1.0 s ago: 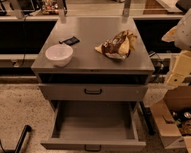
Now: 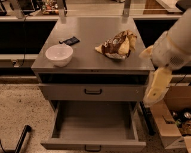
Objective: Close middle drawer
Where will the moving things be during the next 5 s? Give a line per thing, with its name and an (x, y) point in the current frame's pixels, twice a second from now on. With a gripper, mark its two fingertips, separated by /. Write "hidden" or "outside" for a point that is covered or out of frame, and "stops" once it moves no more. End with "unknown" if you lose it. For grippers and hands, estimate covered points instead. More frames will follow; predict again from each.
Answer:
robot gripper: (140, 56)/(145, 105) (122, 74)/(128, 126) (116, 88)/(118, 143) (115, 90)/(117, 145) (114, 97)/(114, 150) (115, 106)/(114, 151) (116, 115)/(113, 152) (115, 127)/(112, 152) (110, 144)/(110, 152) (108, 152)/(109, 152) (110, 152)/(110, 152)

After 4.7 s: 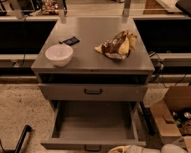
grey drawer with black handle: (93, 126) (93, 126) (93, 126) (93, 126) (93, 126) (94, 122) (94, 119) (94, 116) (94, 113) (94, 112) (94, 110)
robot gripper: (108, 152)/(109, 152) (110, 152)/(110, 152) (111, 152)/(111, 152) (112, 151)/(112, 152) (112, 149)/(112, 151) (110, 142)/(110, 143) (108, 136)/(108, 137) (107, 130)/(107, 131) (105, 124)/(105, 126) (107, 124)/(107, 125) (108, 120)/(108, 122)

